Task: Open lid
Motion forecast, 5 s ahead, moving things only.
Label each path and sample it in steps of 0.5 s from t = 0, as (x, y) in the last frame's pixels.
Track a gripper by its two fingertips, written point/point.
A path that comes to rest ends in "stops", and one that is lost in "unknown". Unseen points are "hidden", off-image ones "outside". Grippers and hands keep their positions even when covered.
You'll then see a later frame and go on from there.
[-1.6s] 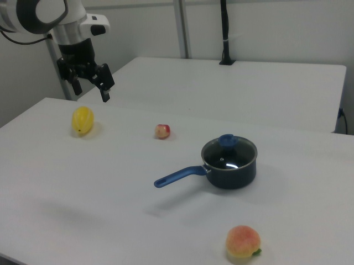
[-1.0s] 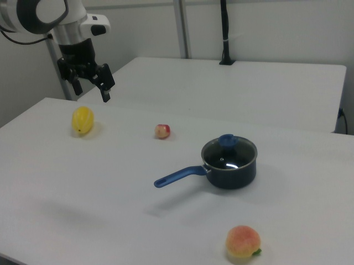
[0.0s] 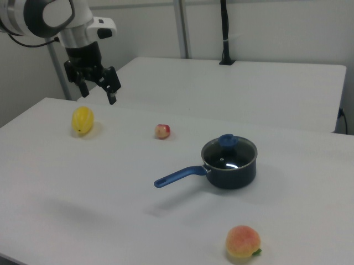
glass lid with blue knob: (229, 152) (229, 152) (229, 152) (229, 152) (229, 152) (229, 152) (229, 152) (229, 152) (229, 152) (229, 152) (228, 141)
gripper: (113, 102)/(89, 96) (150, 102)/(128, 96) (189, 107)/(175, 94) (228, 121)/(217, 105) (236, 131)/(225, 115) (233, 142)/(220, 128) (235, 142)/(220, 129) (236, 144)/(221, 132) (236, 148)/(222, 136) (235, 149)/(225, 140) (235, 139)/(224, 131)

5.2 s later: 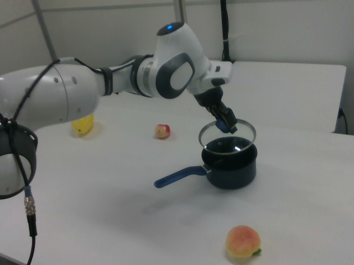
glass lid with blue knob: (227, 136) (187, 116) (146, 128) (106, 148) (98, 163) (98, 177) (100, 182) (101, 188) stops
gripper: (233, 131)/(222, 123) (200, 107)/(188, 101) (143, 117)/(128, 114) (114, 138)/(96, 135) (109, 157)/(91, 155) (107, 169)/(92, 165) (107, 182)/(93, 177) (107, 184)/(90, 177) (103, 162)/(85, 155) (97, 130)/(79, 121) (99, 114)/(79, 104)

